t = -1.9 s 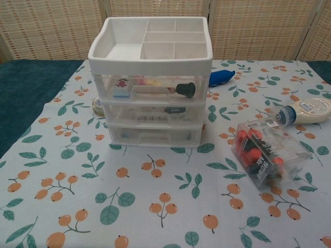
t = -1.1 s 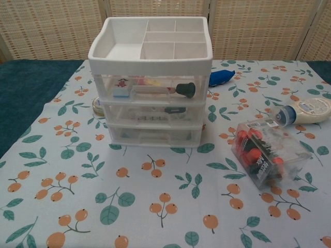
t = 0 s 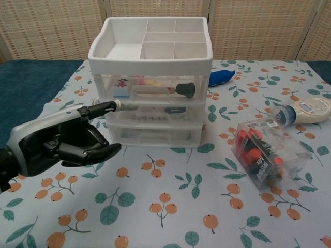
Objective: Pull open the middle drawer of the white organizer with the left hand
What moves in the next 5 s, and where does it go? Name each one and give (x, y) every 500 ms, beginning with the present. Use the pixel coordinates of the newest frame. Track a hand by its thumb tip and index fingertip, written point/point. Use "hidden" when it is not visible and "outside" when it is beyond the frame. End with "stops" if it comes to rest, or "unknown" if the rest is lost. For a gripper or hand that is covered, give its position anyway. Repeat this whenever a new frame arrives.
left robot hand: (120, 147)/(138, 107) (144, 129)/(152, 101) (153, 116)/(157, 96) (159, 111)/(163, 95) (164, 105)/(169, 94) (164, 105)/(170, 95) (161, 109)/(169, 99) (150, 117)/(160, 103) (123, 115)/(137, 92) (110, 104)/(127, 76) (116, 103)/(132, 76)

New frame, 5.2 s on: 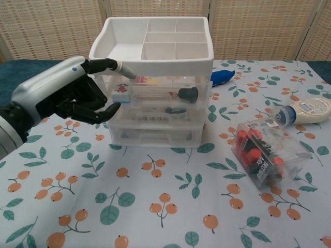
clear plastic drawer: (152, 92) (152, 93) (152, 96) (150, 100) (149, 104) (146, 109) (144, 112) stops
white and blue mahjong tile: (122, 93) (121, 94) (120, 98) (116, 105) (113, 109) (110, 112) stops
pencil with dark plunger-shaped cap: (168, 95) (168, 96) (167, 100) (166, 107) (165, 114) (162, 119) (161, 121) stops
left robot hand: (119, 104)/(135, 78) (126, 108)/(141, 85) (127, 113)/(142, 95) (124, 118)/(138, 102) (121, 124)/(135, 108) (119, 128)/(136, 107) (107, 116)/(128, 90) (86, 94)/(111, 67) (102, 44)/(117, 32) (119, 83)/(143, 60) (125, 96)/(163, 82)

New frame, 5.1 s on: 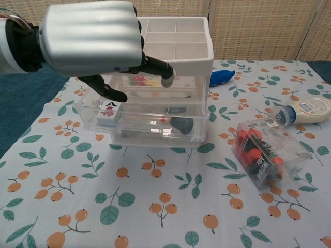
white and blue mahjong tile: (109, 114) (109, 114) (109, 114) (110, 114) (111, 114) (111, 114) (111, 114) (115, 114) (118, 117) (120, 117) (122, 115)
pencil with dark plunger-shaped cap: (160, 121) (160, 121) (160, 121) (160, 121) (160, 121) (160, 122) (160, 122) (162, 122) (165, 123) (167, 124) (168, 124)
left robot hand: (126, 99)/(167, 86) (115, 98)/(160, 91) (105, 102)/(150, 97) (101, 107)/(145, 103) (102, 105)/(144, 102) (101, 105)/(143, 101) (100, 108)/(146, 105) (104, 110)/(144, 108) (107, 114)/(138, 113) (110, 117)/(133, 113) (111, 115)/(133, 111)

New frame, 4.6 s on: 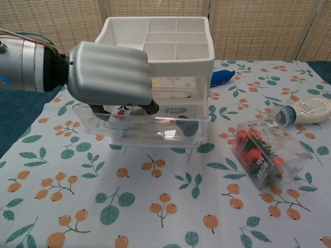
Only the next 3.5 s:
white and blue mahjong tile: (121, 117) (122, 114) (123, 104) (107, 89) (62, 86) (28, 124) (37, 158) (51, 177)
left robot hand: (110, 117)/(131, 112) (112, 115)/(133, 111) (112, 108)/(133, 98) (96, 95)/(117, 80) (50, 94)/(71, 75) (16, 132)/(37, 113) (25, 166)/(45, 147) (30, 171)/(56, 148)

